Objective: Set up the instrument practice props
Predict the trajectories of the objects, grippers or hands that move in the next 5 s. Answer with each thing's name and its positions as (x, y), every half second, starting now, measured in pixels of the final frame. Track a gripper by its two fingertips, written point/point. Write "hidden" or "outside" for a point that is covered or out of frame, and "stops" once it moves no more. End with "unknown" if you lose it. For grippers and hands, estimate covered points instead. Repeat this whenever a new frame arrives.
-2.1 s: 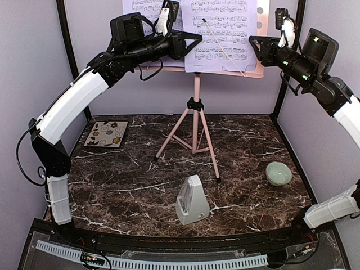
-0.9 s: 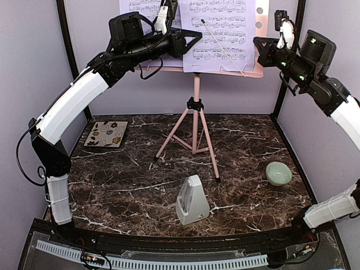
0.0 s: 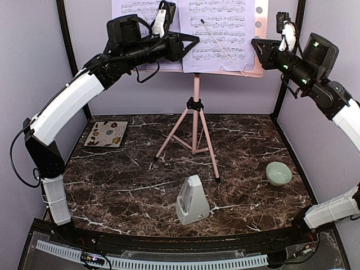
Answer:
sheet music page: (148, 34) (147, 35) (147, 35) (150, 34) (155, 33) (157, 33) (157, 33) (160, 33) (161, 33) (161, 33) (157, 34)
sheet music page: (218, 35) (218, 35) (218, 35) (218, 34) (219, 33) (219, 33) (219, 33) (220, 32) (221, 33) (225, 34) (230, 36)
robot's left gripper: (191, 38)/(197, 40) (194, 39)/(194, 39) (194, 39)/(194, 39) (196, 36)/(196, 36) (199, 36)/(200, 36) (200, 37)/(200, 37) (201, 37)/(201, 37) (201, 37)/(201, 37) (202, 37)/(202, 37) (198, 36)/(203, 37) (197, 35)/(205, 38)
robot's right gripper: (252, 41)/(258, 41) (249, 41)/(256, 41) (248, 42)/(250, 42) (251, 40)/(260, 40) (252, 41)/(262, 41) (246, 42)/(257, 42) (247, 38)/(254, 39) (252, 38)/(253, 38) (253, 39)/(253, 39) (262, 43)/(262, 43) (265, 49)/(265, 49)

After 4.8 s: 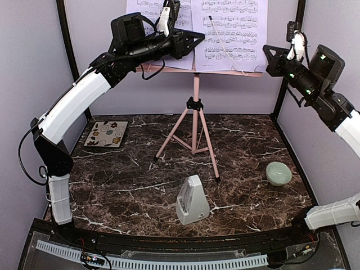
sheet music page: (161, 33) (150, 35) (149, 35) (159, 33) stops
robot's left gripper: (198, 36)/(203, 37) (191, 40)/(201, 44) (190, 33)/(200, 37) (196, 29)/(206, 37) (192, 43)/(199, 57) (130, 23)/(140, 26) (113, 36)/(119, 36) (123, 41)/(125, 41) (128, 47)/(128, 47) (95, 64)/(104, 50) (99, 114)/(112, 101)
robot's right gripper: (265, 47)/(265, 47) (265, 51)/(266, 51) (264, 50)/(270, 51) (260, 49)/(274, 51) (259, 41)/(279, 45) (259, 42)/(283, 47) (257, 45)/(282, 49) (258, 42)/(283, 47) (262, 41)/(287, 47) (275, 46)/(297, 56) (273, 100)/(291, 109)

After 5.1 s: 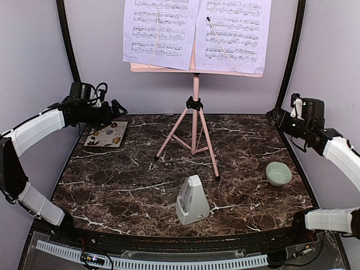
white metronome: (193, 202) (193, 202) (194, 201) (198, 197) (202, 186) (202, 178) stops
clear plastic metronome cover: (186, 195) (186, 195) (187, 194) (192, 189) (194, 179) (195, 171) stops
robot's left gripper: (112, 122)/(127, 112) (149, 171)/(159, 183) (171, 192)/(179, 212) (183, 192)/(194, 212) (186, 185)/(199, 201) (179, 176)/(193, 193) (181, 160)/(190, 176) (194, 158)/(200, 173) (195, 157)/(199, 168) (196, 157)/(199, 167) (191, 159)/(195, 169)
robot's right gripper: (266, 114)/(283, 123) (245, 144)/(261, 147) (244, 151)/(260, 153) (244, 152)/(260, 152) (242, 148)/(258, 148) (229, 146)/(242, 145) (212, 149)/(224, 148) (205, 150)/(218, 148) (204, 151)/(216, 148) (203, 152)/(215, 146) (201, 154)/(213, 146)

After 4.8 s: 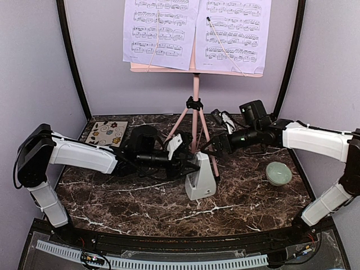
clear plastic metronome cover: (195, 170) (191, 172) (191, 172) (190, 172) (184, 171) (165, 170) (145, 170) (129, 169) stops
robot's left gripper: (194, 157)/(198, 168) (191, 159)/(195, 169) (191, 159)/(195, 169) (188, 159)/(192, 169) (184, 156)/(188, 166) (141, 135)/(150, 135) (127, 156)/(137, 156) (124, 160)/(140, 160) (128, 150)/(143, 150) (159, 164)/(167, 171) (175, 160)/(179, 165)
robot's right gripper: (202, 153)/(214, 146) (201, 154)/(213, 146) (201, 159)/(212, 151) (199, 162)/(208, 154) (200, 162)/(209, 156) (200, 161)/(210, 154) (200, 158)/(212, 151) (197, 160)/(212, 153) (196, 161)/(211, 153) (205, 168)/(220, 160) (211, 186)/(222, 182)

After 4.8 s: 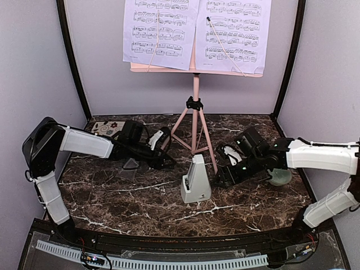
white metronome: (196, 181) (192, 184) (190, 186) (190, 186) (186, 187) (182, 189) (182, 190) (182, 189) (183, 183) (183, 180) (191, 179)
robot's left gripper: (170, 158)/(176, 164) (179, 167)/(183, 172) (169, 181)/(172, 186) (170, 173)/(174, 177) (171, 177)/(175, 181) (161, 186)/(165, 191) (157, 185)/(163, 194) (153, 183)/(159, 192) (155, 186)/(160, 194) (167, 183)/(171, 190) (181, 194)/(184, 201)
robot's right gripper: (213, 184)/(226, 179) (208, 183)/(218, 180) (198, 173)/(210, 169) (212, 189)/(220, 185) (204, 191)/(209, 190) (194, 182)/(200, 179) (200, 203)/(208, 199) (189, 206)/(197, 204) (198, 192)/(207, 190) (196, 180)/(210, 176) (192, 162)/(214, 160)

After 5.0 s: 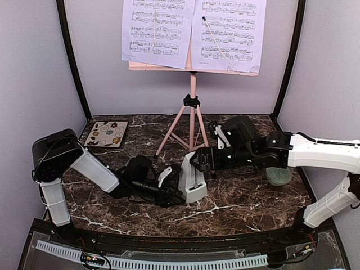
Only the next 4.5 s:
white metronome: (192, 179) (191, 179) (191, 178) (191, 179) (192, 181) (192, 182) (189, 179) (189, 179) (189, 179) (180, 181)
robot's left gripper: (181, 194)/(184, 201) (160, 178)/(166, 186) (160, 179)/(166, 188) (167, 185)/(172, 200) (177, 179)/(181, 195) (177, 183)/(179, 193) (170, 178)/(174, 191) (162, 177)/(168, 188) (158, 175)/(166, 182) (148, 168)/(160, 171)
robot's right gripper: (191, 161)/(213, 159) (180, 156)/(203, 153) (184, 166)/(200, 164) (188, 166)/(203, 163) (187, 168)/(201, 164) (187, 169)/(201, 165) (178, 159)/(198, 154) (217, 165)/(226, 163) (209, 184)/(213, 183) (192, 191)/(196, 190)

